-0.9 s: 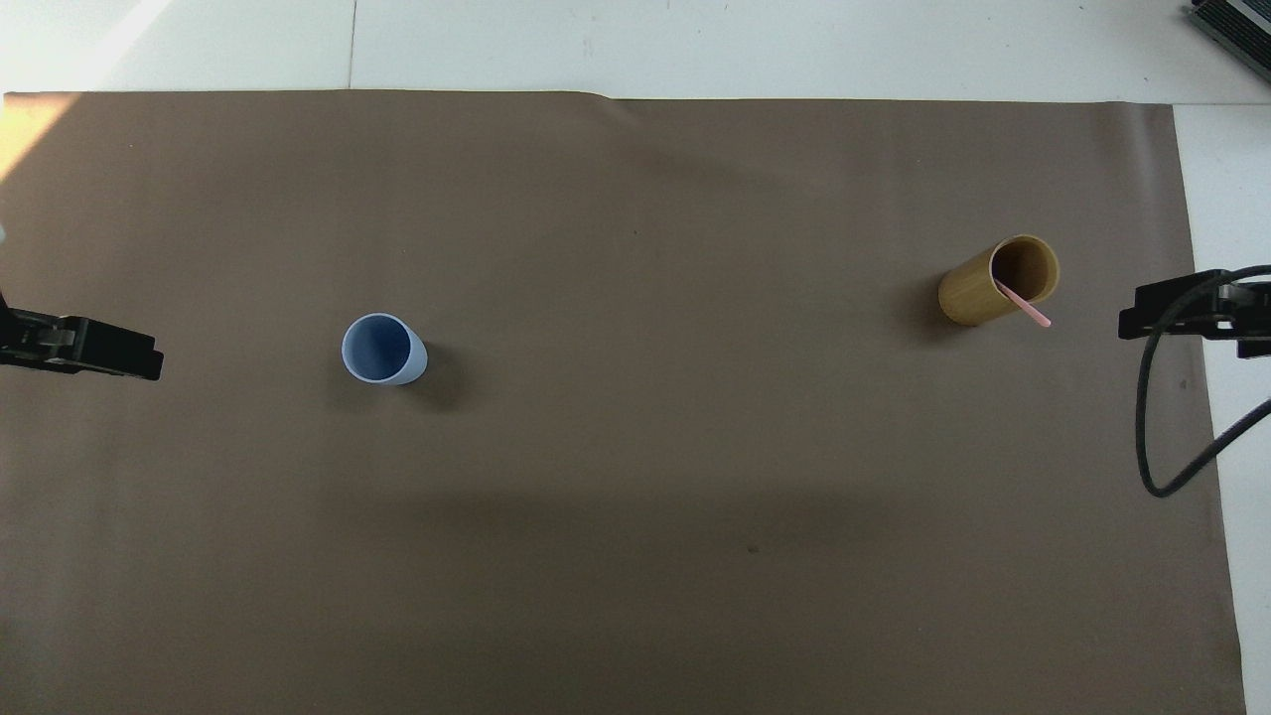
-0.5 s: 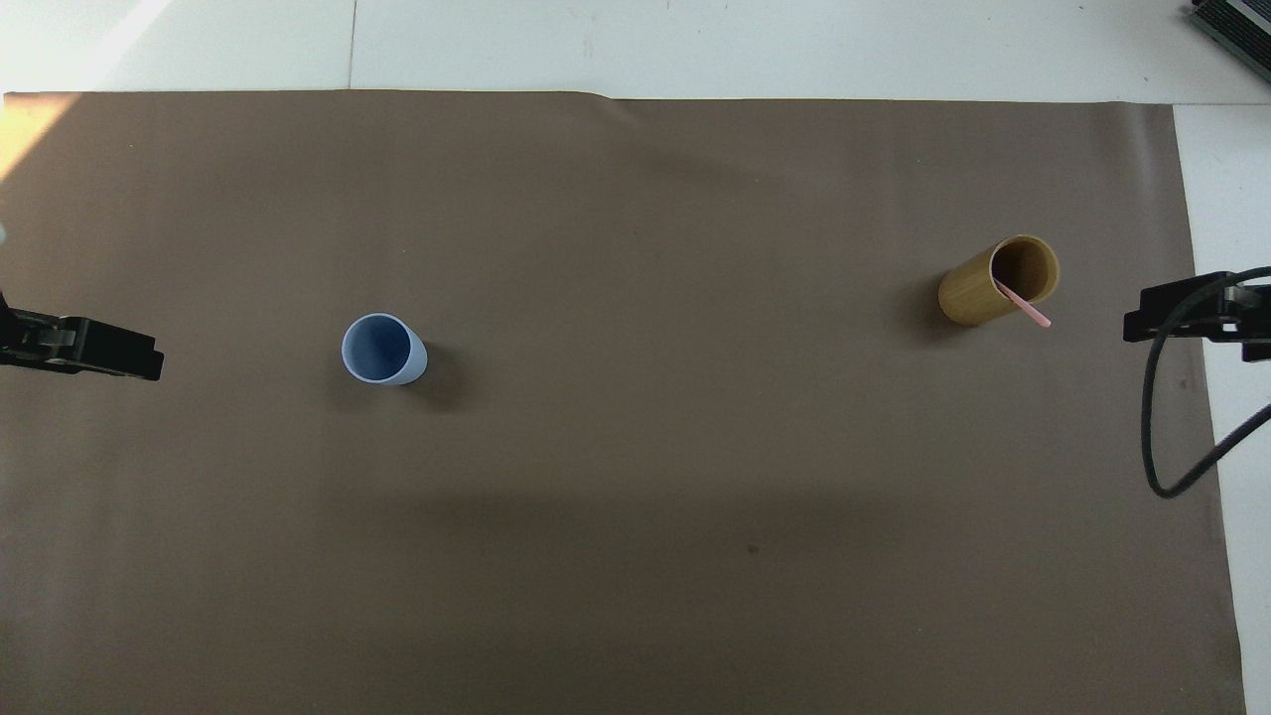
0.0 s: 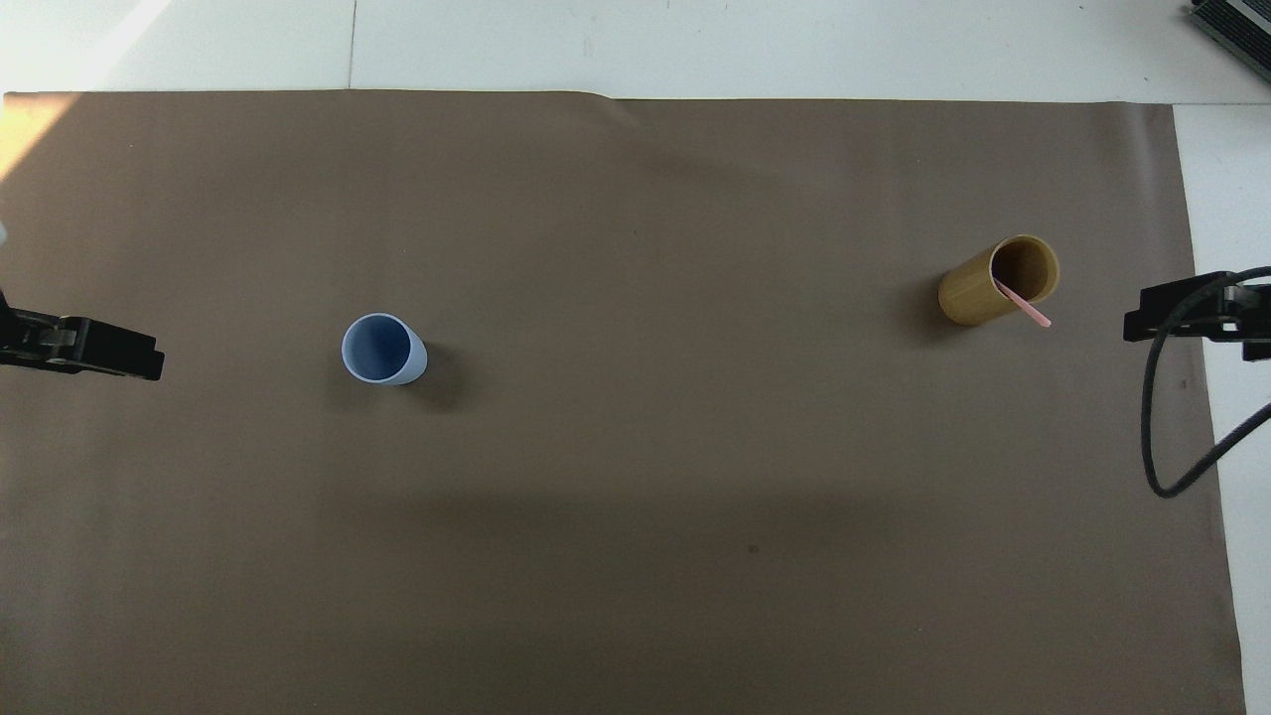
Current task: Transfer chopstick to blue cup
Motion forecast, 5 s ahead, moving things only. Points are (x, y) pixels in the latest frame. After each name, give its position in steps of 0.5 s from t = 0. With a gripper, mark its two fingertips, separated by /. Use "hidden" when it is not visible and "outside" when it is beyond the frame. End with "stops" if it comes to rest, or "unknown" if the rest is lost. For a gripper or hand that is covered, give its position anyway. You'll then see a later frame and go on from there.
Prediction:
blue cup: (383, 350) (383, 350) (383, 350) (383, 350) (385, 351) (385, 352) (403, 343) (526, 333) (621, 352) (647, 357) (653, 359)
pink chopstick: (1015, 298) (1015, 298) (1015, 298) (1015, 298) (1015, 298) (1013, 295) (1023, 281) (1074, 303) (1099, 330) (1077, 347) (1049, 353)
robot's left gripper: (147, 363)/(31, 354) (149, 363)/(33, 354) (244, 323)/(150, 324) (350, 301)/(274, 319) (373, 329)/(305, 344) (366, 341)/(326, 350) (368, 347)/(364, 348) (492, 331)/(488, 332) (598, 361)/(594, 361) (611, 357)/(608, 358) (622, 359)/(618, 360)
robot's right gripper: (1245, 346)/(1134, 327) (1245, 333)/(1134, 315) (1212, 317)/(1107, 303) (1130, 322)/(1039, 312) (1064, 319)/(991, 312) (1036, 318)/(1013, 316) (1045, 305)/(1038, 305) (1118, 329)/(1109, 328) (1140, 359)/(1132, 357) (1113, 368)/(1105, 366) (1074, 375)/(1067, 371)

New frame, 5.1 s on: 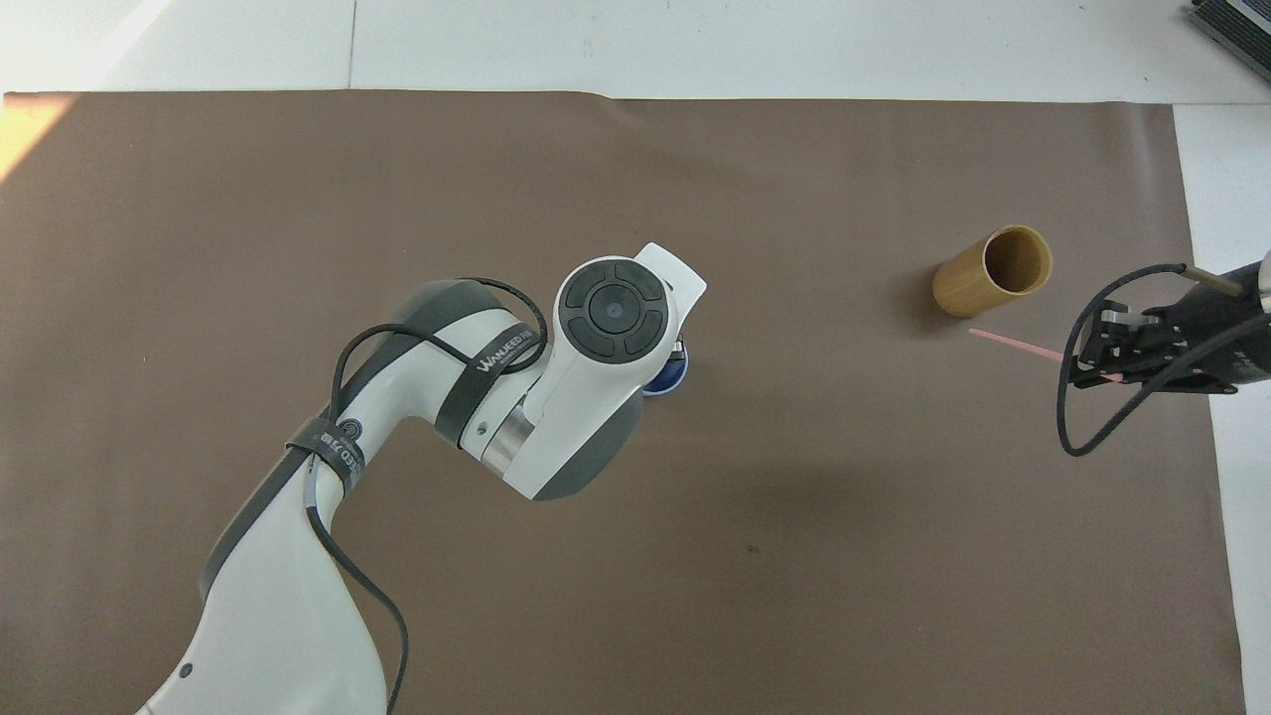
pink chopstick: (1045, 353) (1039, 352) (968, 353) (793, 364) (678, 377) (666, 372) (659, 369) (657, 376) (637, 386) (618, 391) (618, 391)
robot's left gripper: (624, 358)/(613, 359) (629, 337)/(556, 347) (491, 304)/(398, 302) (275, 319)/(165, 303) (186, 327)/(74, 303) (164, 319)/(52, 311) (117, 332)/outside (129, 356)/(10, 349) stops
robot's right gripper: (1073, 375)/(1066, 371) (1067, 374)/(1059, 371) (1005, 365)/(998, 361) (790, 385)/(784, 378) (662, 396)/(656, 389) (655, 374)/(650, 367) (660, 375)/(655, 368) (675, 388)/(650, 358) (712, 379)/(650, 319) (860, 315)/(773, 285) (1022, 300)/(920, 297)

